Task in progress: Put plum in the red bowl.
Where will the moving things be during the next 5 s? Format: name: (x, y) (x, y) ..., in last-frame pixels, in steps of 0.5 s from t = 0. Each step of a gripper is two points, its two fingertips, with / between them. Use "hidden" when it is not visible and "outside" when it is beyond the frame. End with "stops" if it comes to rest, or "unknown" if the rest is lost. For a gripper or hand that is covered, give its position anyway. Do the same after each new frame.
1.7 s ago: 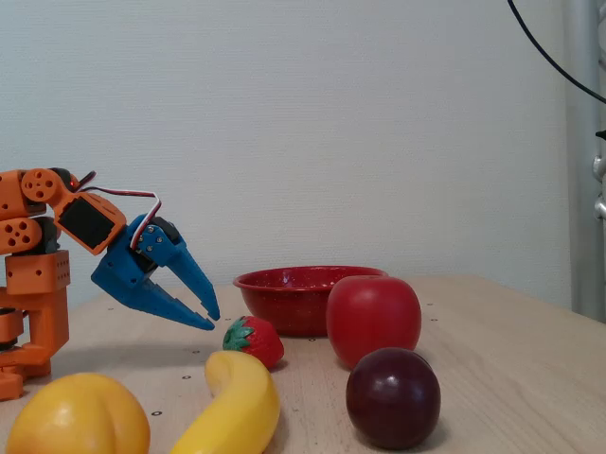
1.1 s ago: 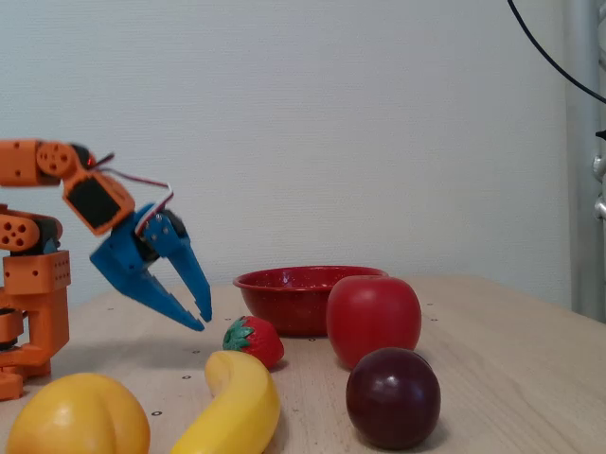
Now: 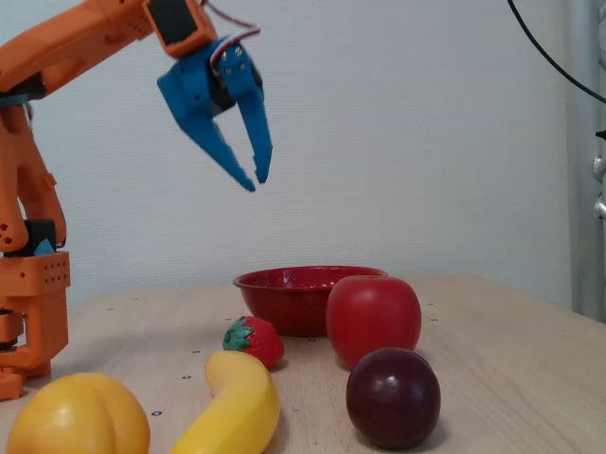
blue gripper: (253, 190)/(262, 182) (275, 220)/(322, 203) (279, 274)/(388, 233) (272, 347)/(429, 287) (283, 391)/(447, 329) (298, 412)/(460, 347) (306, 420)/(467, 355) (306, 420)/(468, 356) (306, 420)/(463, 364) (307, 420)/(455, 374) (310, 420)/(441, 386)

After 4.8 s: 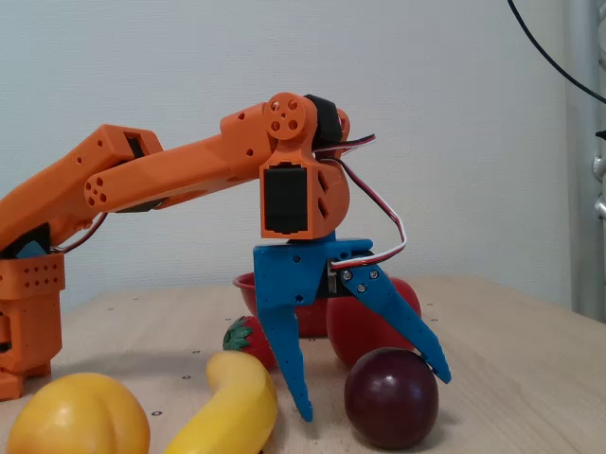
dark purple plum: (391, 398) (374, 398) (358, 399) (347, 340) (336, 281) (326, 221) (322, 167) (318, 174) (293, 222) (303, 278) (319, 298)
blue gripper: (310, 420)/(448, 381) (310, 419)/(431, 392) (307, 415)/(414, 400) (298, 357)/(401, 337) (289, 299)/(389, 273) (280, 240)/(376, 210) (289, 191)/(358, 150) (293, 196)/(342, 156) (273, 240)/(313, 208) (269, 278)/(315, 246) (279, 246)/(313, 219)

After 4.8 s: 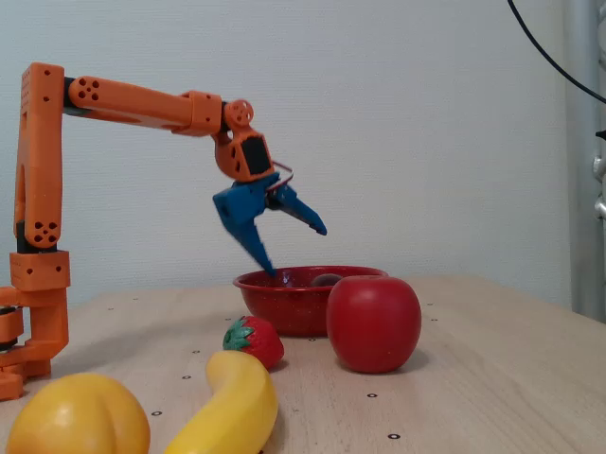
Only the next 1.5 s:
dark purple plum: (329, 298) (304, 298) (298, 299) (293, 300)
blue gripper: (274, 275)/(325, 234) (288, 203)/(294, 196) (256, 256)/(262, 248) (224, 309)/(229, 300)

